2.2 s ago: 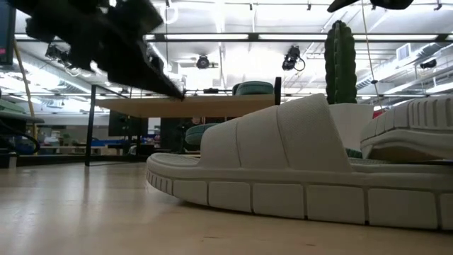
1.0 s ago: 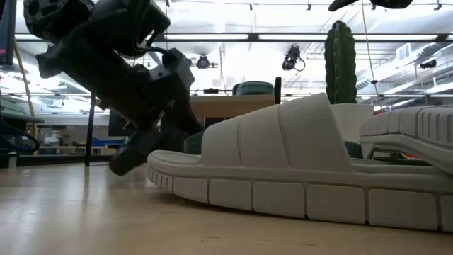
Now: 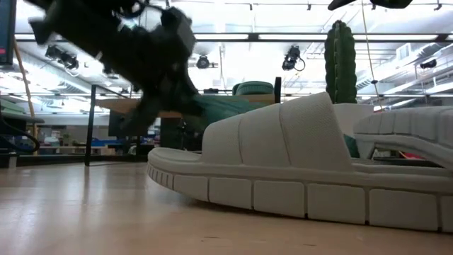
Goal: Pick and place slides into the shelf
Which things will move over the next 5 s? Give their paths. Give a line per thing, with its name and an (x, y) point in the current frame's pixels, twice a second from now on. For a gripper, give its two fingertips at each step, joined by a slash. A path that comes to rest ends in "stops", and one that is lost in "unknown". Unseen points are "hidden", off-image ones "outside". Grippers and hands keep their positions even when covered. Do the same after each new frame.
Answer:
green slide sandal: (269, 126) (223, 66) (200, 24) (210, 9) hidden hidden hidden hidden hidden (218, 12) (201, 22)
robot's left gripper: (203, 104)/(202, 109) (169, 50)/(167, 53) outside outside outside outside outside outside (218, 12)/(219, 8) (182, 25)/(183, 21) (158, 25)/(159, 22)

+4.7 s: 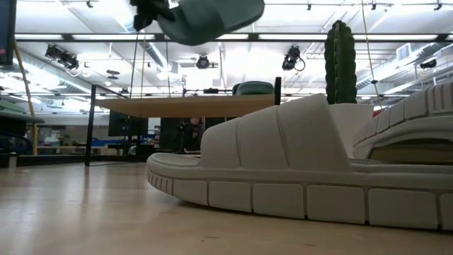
green slide sandal: (212, 16) (194, 27) (184, 28) (186, 40) (177, 55) (175, 54) (176, 48) (176, 43) (181, 39) (186, 38) (190, 43)
robot's left gripper: (172, 25)/(173, 22) (149, 27)/(149, 24) (139, 26)/(138, 23) (138, 33)/(136, 30) (133, 43)/(131, 41) (140, 11)/(138, 8) (128, 29)/(126, 26) (133, 29)/(131, 26) (136, 28)/(134, 26) (141, 27)/(139, 25) (145, 33)/(143, 31)
robot's right gripper: outside outside outside outside/(203, 6) outside/(192, 21) (190, 12)/(199, 37) (193, 9)/(201, 33) (192, 13)/(201, 34) outside/(193, 23) outside/(183, 7) outside/(185, 12)

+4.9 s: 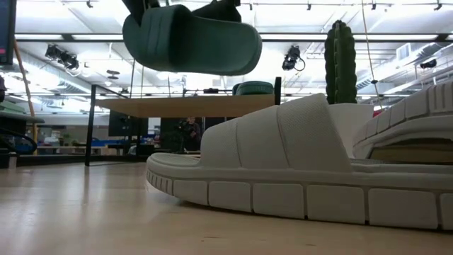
green slide sandal: (190, 43) (189, 44) (187, 46) (185, 47) (193, 33) (202, 18) hidden hidden hidden hidden hidden
robot's left gripper: (146, 32)/(144, 30) (143, 33)/(142, 31) (142, 33)/(140, 31) (141, 33)/(140, 31) (156, 16)/(152, 9) outside outside outside outside outside outside
robot's right gripper: outside/(184, 11) (180, 1)/(191, 26) (194, 16)/(203, 39) (202, 31)/(205, 38) (202, 28)/(205, 35) (207, 9)/(211, 16) outside outside outside outside outside

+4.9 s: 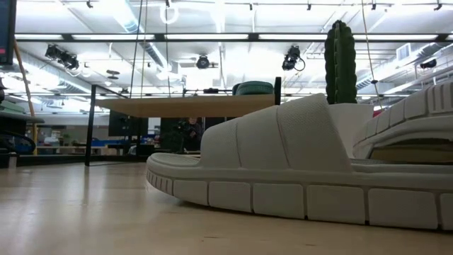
green slide sandal: hidden hidden hidden hidden (199, 2) (198, 3) (202, 4) (206, 5) (226, 5) (248, 19) (246, 42)
robot's right gripper: outside outside outside outside outside outside outside outside outside outside (249, 29)/(249, 33)

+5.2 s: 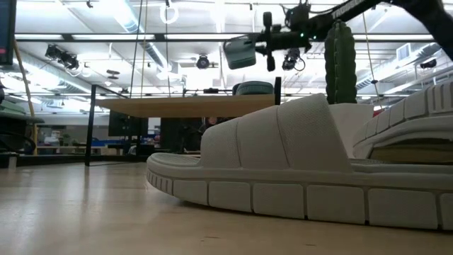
green slide sandal: (240, 52) (239, 67) (230, 71) (227, 38) (212, 61) (219, 73) (216, 74) (213, 74) (211, 74) (208, 69) (196, 53)
robot's right gripper: (244, 41)/(245, 44) (242, 62)/(243, 65) (234, 66)/(234, 69) (230, 41)/(230, 44) (220, 55)/(221, 59) (228, 72)/(229, 75) (219, 69)/(220, 72) (215, 67)/(216, 70) (214, 72)/(215, 76) (212, 60)/(213, 63) (195, 43)/(196, 47)

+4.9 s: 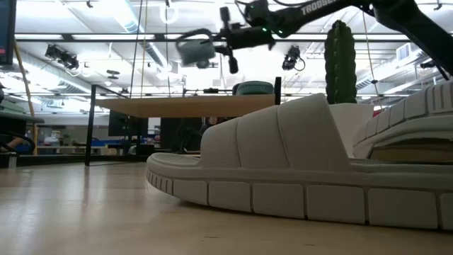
green slide sandal: (195, 47) (197, 77) (194, 69) (203, 69) (203, 72) (202, 74) (200, 76) (200, 76) (200, 76) (200, 77) (205, 79)
green slide sandal: (253, 89) (253, 89) (254, 87) (254, 87) (254, 87) (254, 84) (254, 82) (253, 81) (251, 80) stops
wooden shelf with black frame: (184, 112) (184, 112) (183, 110) (183, 110) (183, 110) (181, 109) (179, 108) (178, 107) (175, 106) (171, 106) (171, 106)
robot's right gripper: (200, 40)/(201, 43) (200, 64)/(202, 67) (197, 53)/(199, 56) (200, 56)/(202, 60) (199, 58)/(201, 61) (201, 60)/(203, 63) (203, 76)/(207, 80) (204, 77)/(211, 86) (207, 82)/(215, 90) (210, 85)/(221, 96) (210, 73)/(221, 85)

